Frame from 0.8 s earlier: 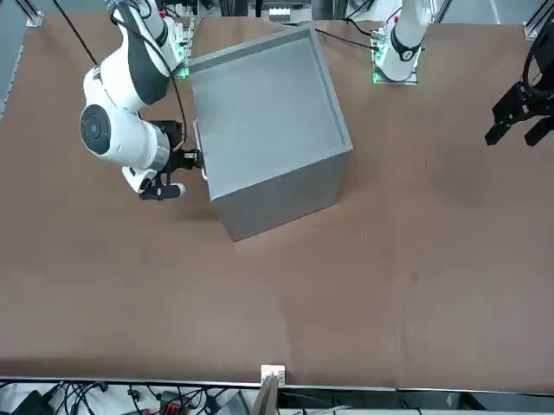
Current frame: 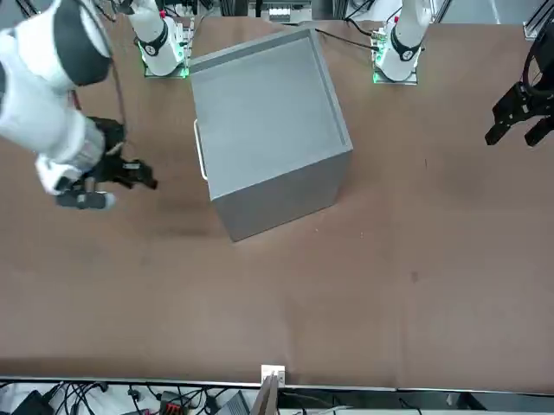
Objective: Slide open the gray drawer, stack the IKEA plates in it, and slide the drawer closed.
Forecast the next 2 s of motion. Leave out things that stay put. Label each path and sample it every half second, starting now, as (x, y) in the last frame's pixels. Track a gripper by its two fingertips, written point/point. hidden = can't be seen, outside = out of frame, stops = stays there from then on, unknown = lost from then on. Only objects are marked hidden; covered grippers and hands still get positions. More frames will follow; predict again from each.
left gripper: (157, 188)/(158, 183) (109, 188)/(111, 182) (95, 168)/(96, 162) (80, 147)/(82, 142) (73, 137)/(74, 131)

